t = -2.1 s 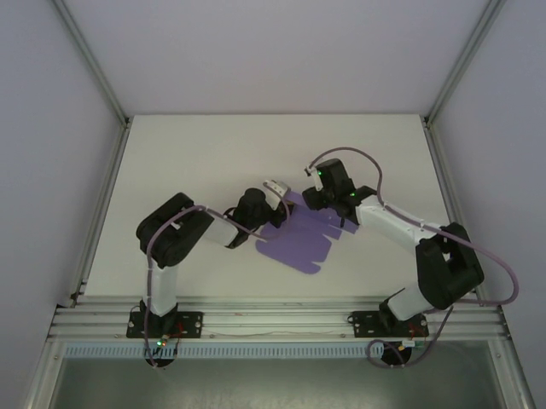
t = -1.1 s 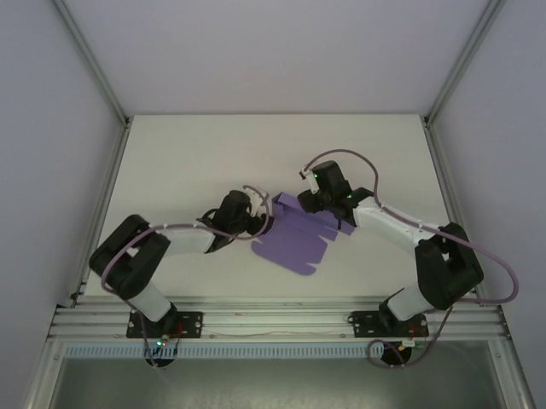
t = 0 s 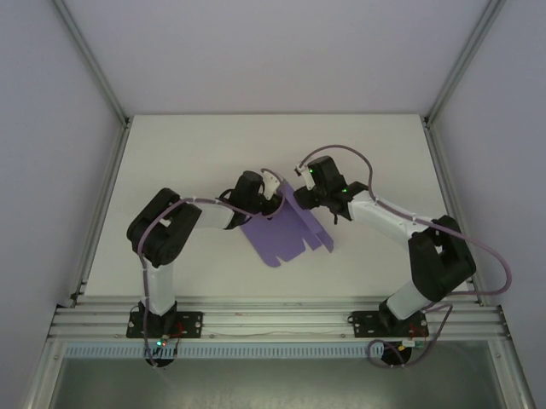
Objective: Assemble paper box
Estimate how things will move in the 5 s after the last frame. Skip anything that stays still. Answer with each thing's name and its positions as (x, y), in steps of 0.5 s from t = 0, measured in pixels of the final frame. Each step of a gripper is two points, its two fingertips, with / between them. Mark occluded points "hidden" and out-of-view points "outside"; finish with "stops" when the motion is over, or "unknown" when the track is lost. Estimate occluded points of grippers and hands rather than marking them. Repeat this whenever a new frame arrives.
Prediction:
purple paper box blank: (284, 223) (290, 219) (296, 216) (285, 204) (284, 202) (283, 199) (283, 204) (283, 210) (282, 210) (283, 204) (286, 203)
robot's left gripper: (283, 197)/(284, 198) (287, 193)/(288, 194) (286, 190)/(287, 190) (270, 189)/(271, 189) (273, 188)/(274, 188) (277, 183)/(277, 183) (252, 194)/(269, 194) (228, 197)/(247, 196) (249, 201)/(259, 201) (266, 192)/(273, 193) (269, 190)/(278, 191)
robot's right gripper: (295, 198)/(307, 186) (297, 192)/(310, 182) (312, 187)/(341, 171) (325, 196)/(352, 180) (311, 194)/(314, 192) (311, 194)/(311, 193) (308, 199)/(308, 199) (308, 202)/(309, 202) (308, 205)/(308, 205) (308, 199)/(308, 199) (309, 197)/(309, 197)

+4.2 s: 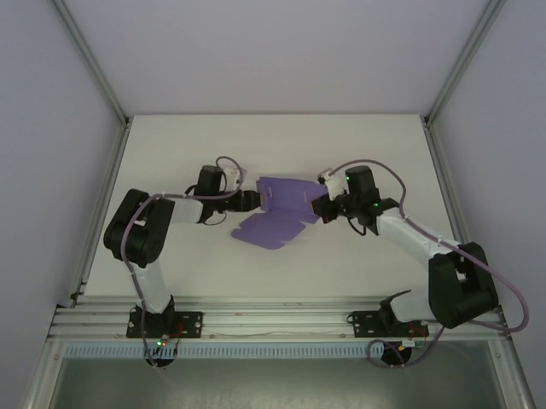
purple paper box blank: (282, 210) (284, 201) (287, 207) (295, 216) (297, 217) (297, 215) stops
robot's left gripper: (254, 198)/(264, 199) (269, 188)/(276, 189) (255, 192)/(271, 194) (254, 187)/(272, 189) (261, 201)/(263, 201) (257, 196)/(257, 196) (258, 189)/(258, 189) stops
robot's right gripper: (308, 204)/(308, 204) (309, 198)/(309, 198) (312, 198)/(313, 198) (317, 201)/(317, 201) (323, 203)/(324, 203) (321, 208)/(343, 189) (316, 198)/(332, 170) (305, 190)/(308, 170) (303, 187)/(303, 182) (298, 184)/(299, 183) (297, 179)/(297, 179)

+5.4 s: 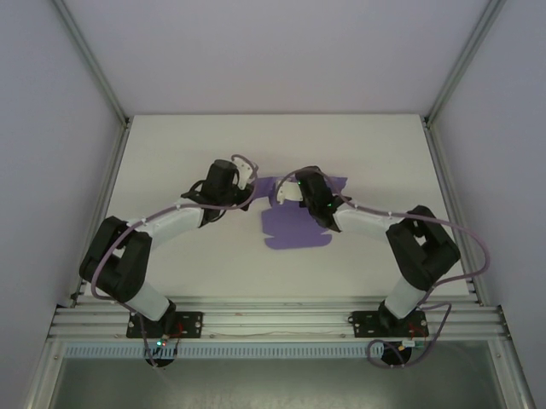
purple paper box blank: (298, 210) (295, 209) (293, 210) (294, 210) (298, 216) (301, 217) (299, 223) stops
robot's left gripper: (253, 185)/(253, 186) (253, 186)/(253, 187) (254, 188)/(255, 188) (260, 191)/(261, 191) (270, 199)/(271, 200) (277, 199)/(277, 199) (256, 192)/(268, 200) (211, 167)/(240, 170) (252, 196)/(268, 205) (264, 206)/(276, 215) (267, 196)/(278, 203)
robot's right gripper: (300, 179)/(299, 175) (315, 180)/(315, 170) (309, 176)/(309, 176) (308, 176)/(308, 176) (311, 187)/(311, 187) (317, 192)/(317, 192) (313, 195)/(313, 195) (310, 193)/(310, 193) stops

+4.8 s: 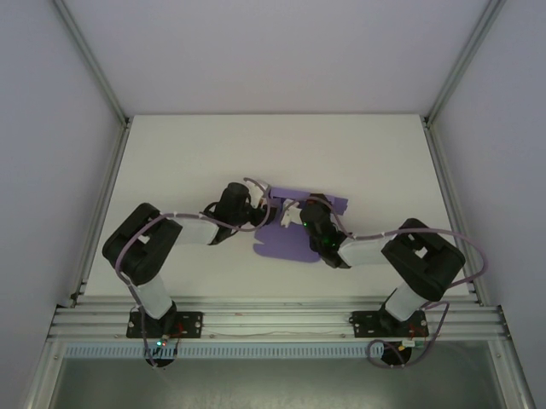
robot's left gripper: (264, 199)/(276, 207) (272, 193)/(272, 194) (272, 189)/(273, 190) (265, 192)/(272, 193) (261, 194)/(274, 196) (258, 191)/(277, 195) (262, 192)/(275, 193) (271, 191)/(273, 191) (257, 191)/(272, 192) (259, 192)/(273, 193) (262, 195)/(277, 198)

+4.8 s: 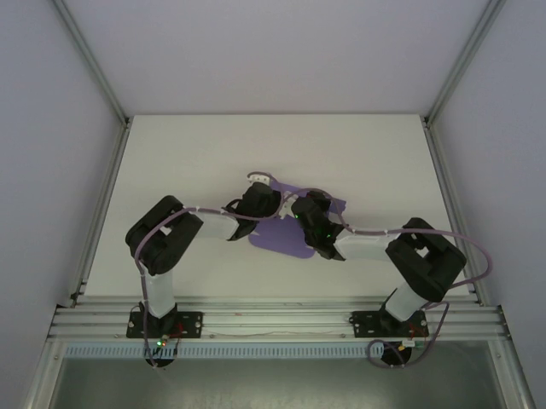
purple paper box blank: (296, 218) (296, 218) (292, 211) (286, 203) (285, 203) (287, 205) (291, 206) (289, 207) (289, 208) (293, 202) (298, 196)
robot's left gripper: (263, 193)/(279, 195) (264, 192)/(274, 194) (268, 189)/(269, 190) (256, 181)/(257, 181) (260, 182)/(261, 182) (264, 185)/(265, 185) (271, 187)/(272, 188) (268, 188)/(270, 188) (269, 190)/(271, 191) (273, 188)/(274, 188) (274, 185)/(275, 185)
robot's right gripper: (308, 194)/(308, 194) (308, 194)/(308, 194) (308, 203)/(311, 188) (327, 194)/(356, 176) (326, 154)/(361, 145) (310, 172)/(339, 159) (311, 167)/(342, 155) (323, 174)/(354, 160) (310, 183)/(338, 166) (315, 177)/(346, 165) (310, 165)/(341, 166)

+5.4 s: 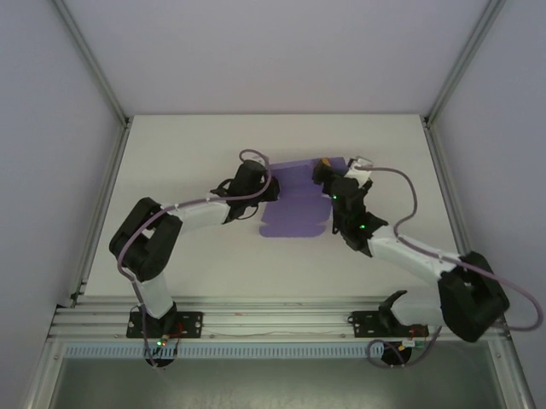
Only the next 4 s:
purple paper box blank: (299, 196) (293, 191) (290, 189) (290, 189) (293, 189) (293, 190) (291, 194) (289, 201) (287, 205)
robot's left gripper: (277, 183)/(278, 183) (270, 179)/(271, 179) (268, 178)/(269, 178) (265, 178)/(266, 178) (270, 181)/(271, 181) (270, 182)/(271, 182) (271, 182)/(271, 182) (269, 189)/(270, 189) (268, 190)/(269, 190)
robot's right gripper: (319, 163)/(350, 167) (348, 181)/(380, 186) (329, 182)/(360, 182) (320, 181)/(349, 178) (311, 179)/(339, 175) (300, 180)/(329, 173) (309, 182)/(339, 173) (325, 186)/(345, 172) (323, 190)/(328, 185)

